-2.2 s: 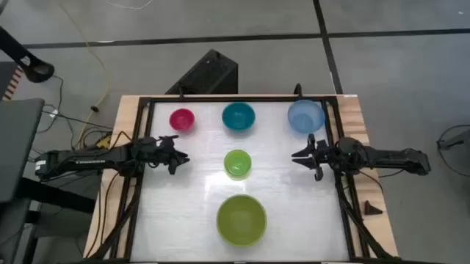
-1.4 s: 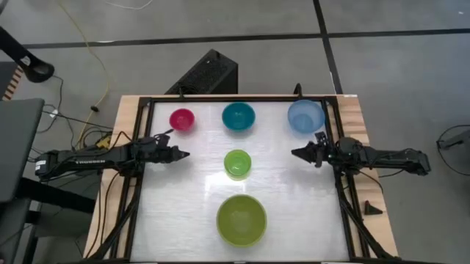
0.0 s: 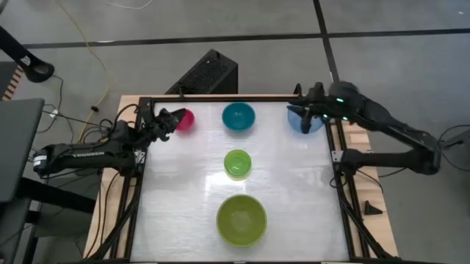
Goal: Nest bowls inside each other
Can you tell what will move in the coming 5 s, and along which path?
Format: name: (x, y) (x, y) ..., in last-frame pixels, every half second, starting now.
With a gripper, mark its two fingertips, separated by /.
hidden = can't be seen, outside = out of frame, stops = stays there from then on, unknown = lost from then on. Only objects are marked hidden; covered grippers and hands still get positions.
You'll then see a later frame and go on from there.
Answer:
translucent light blue bowl: (306, 117) (306, 117) (306, 117) (306, 117) (299, 117) (293, 115) (283, 137) (267, 175) (244, 200) (243, 208) (242, 215)
robot's left gripper: (185, 110)/(185, 112) (186, 110)/(185, 113) (186, 112)/(185, 114) (186, 111)/(185, 114) (186, 111)/(185, 114) (187, 112)/(186, 115) (187, 112)/(187, 114) (187, 111)/(186, 114) (191, 118)/(191, 120) (193, 121)/(192, 124) (194, 124)/(193, 126)
robot's right gripper: (286, 106)/(289, 101) (295, 122)/(300, 113) (294, 124)/(298, 118) (288, 129)/(292, 123) (289, 130)/(290, 130) (285, 131)/(285, 130) (285, 148)/(285, 147) (273, 191)/(272, 191) (249, 222)/(249, 221) (248, 230)/(248, 229) (240, 242)/(240, 232)

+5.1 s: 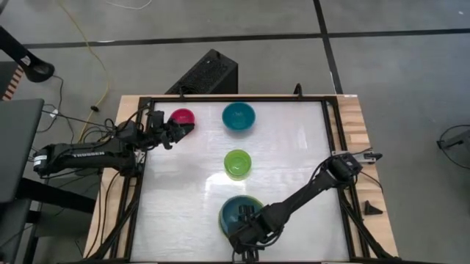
translucent light blue bowl: (242, 216) (243, 227) stops
teal bowl: (239, 117) (239, 117) (239, 117) (239, 117) (239, 117) (239, 117) (239, 117) (242, 116) (233, 147) (238, 190) (243, 224)
robot's left gripper: (194, 124)/(193, 127) (194, 126)/(193, 128) (195, 130)/(194, 132) (197, 137)/(198, 139) (198, 137)/(197, 139) (197, 135)/(197, 137) stops
robot's right gripper: (240, 244)/(240, 231) (242, 252)/(242, 236) (237, 251)/(239, 235) (219, 192)/(224, 178) (227, 144)/(231, 132) (240, 138)/(240, 128) (239, 135)/(241, 125) (237, 131)/(238, 130) (239, 161)/(239, 159) (248, 231)/(247, 229) (248, 240)/(248, 239)

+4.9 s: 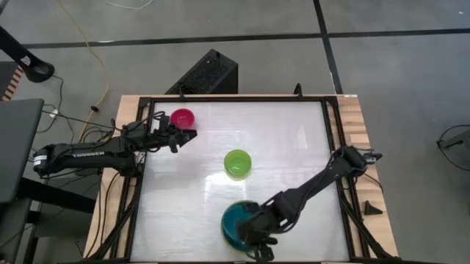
teal bowl: (242, 224) (247, 223) stops
small lime green bowl: (237, 163) (237, 163) (237, 163) hidden hidden (238, 163) (242, 171) (246, 194) (249, 216) (250, 221) (250, 220)
robot's right gripper: (247, 242)/(247, 241) (252, 240)/(251, 233) (236, 224)/(238, 206) (227, 187)/(229, 174) (232, 185)/(234, 173) (232, 179)/(234, 172) (239, 180)/(239, 180) (248, 201)/(248, 201) (252, 242)/(252, 241) (249, 243)/(249, 242) (245, 241)/(246, 234)

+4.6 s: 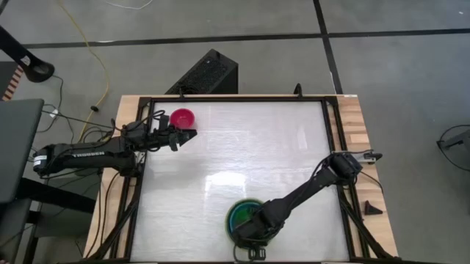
small pink bowl: (182, 120) (182, 120) (182, 120) (182, 120) (184, 120) (200, 134) (221, 171) (234, 209) (249, 215) (252, 218) (251, 221)
robot's left gripper: (196, 131)/(197, 132) (196, 136)/(197, 138) (186, 135)/(189, 140) (183, 125)/(188, 130) (190, 124)/(194, 129) (207, 139)/(207, 139) (223, 176)/(223, 176) (233, 218)/(233, 218) (254, 227)/(254, 227) (255, 233)/(255, 233) (249, 230)/(249, 231)
robot's right gripper: (250, 240)/(250, 237) (245, 241)/(246, 231) (250, 193)/(256, 181) (271, 165)/(277, 154) (276, 164)/(282, 153) (280, 157)/(287, 147) (289, 146)/(298, 136) (299, 140)/(307, 131) (305, 145)/(311, 134) (318, 148)/(321, 137) (321, 151)/(323, 138)

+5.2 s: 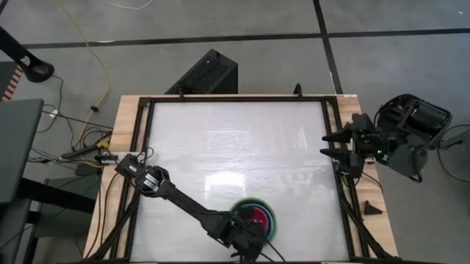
large olive green bowl: (252, 224) (263, 238) (268, 241) stops
translucent light blue bowl: (252, 224) (263, 238) (268, 241) stops
teal bowl: (252, 223) (263, 238) (267, 240) stops
small lime green bowl: (253, 221) (264, 240) (269, 247) (268, 244) (266, 243) (266, 243) (266, 242) (265, 241) (264, 241) (264, 241) (267, 237)
small pink bowl: (253, 221) (264, 238) (269, 242) (268, 238) (266, 238) (266, 238) (266, 237) (266, 237) (268, 239) (269, 240) hidden
robot's left gripper: (259, 233)/(259, 239) (264, 230)/(267, 245) (275, 243)/(276, 256) (272, 231)/(274, 244) (268, 194)/(271, 209) (244, 155)/(249, 171) (215, 147)/(222, 162) (206, 151)/(213, 167) (205, 153)/(212, 169) (204, 152)/(211, 168) (202, 151)/(209, 167)
robot's right gripper: (320, 151)/(322, 138) (323, 156)/(324, 143) (323, 156)/(324, 143) (323, 156)/(324, 143) (320, 185)/(320, 172) (299, 249)/(294, 236) outside/(273, 257) (264, 256)/(262, 245) (269, 251)/(268, 241) (260, 256)/(260, 248) (264, 248)/(264, 246)

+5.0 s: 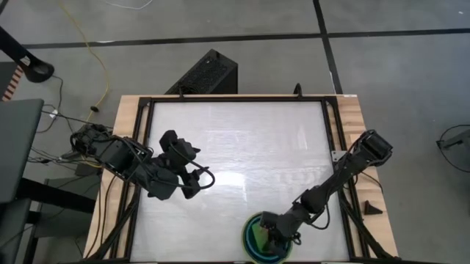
large olive green bowl: (267, 238) (276, 228) (280, 221) (280, 221) (278, 221) (278, 221) (278, 221) (281, 221) stops
translucent light blue bowl: (267, 238) (276, 228) (280, 221) (280, 221) (278, 221) (278, 221) (278, 221) (281, 221) stops
teal bowl: (267, 238) (276, 228) (280, 221) (279, 221) (278, 221) (278, 221) (278, 221) (281, 221) stops
small lime green bowl: (267, 237) (276, 226) (280, 218) (279, 218) (277, 219) (280, 213) (286, 213) (285, 216) stops
robot's right gripper: (264, 248)/(264, 246) (274, 234)/(274, 234) (274, 242)/(276, 234) (266, 243)/(271, 230) (266, 237)/(270, 230) (274, 229)/(274, 229) (280, 230)/(280, 230) (275, 240)/(280, 228) (281, 221)/(288, 210) (299, 211)/(304, 206) (295, 212)/(301, 207)

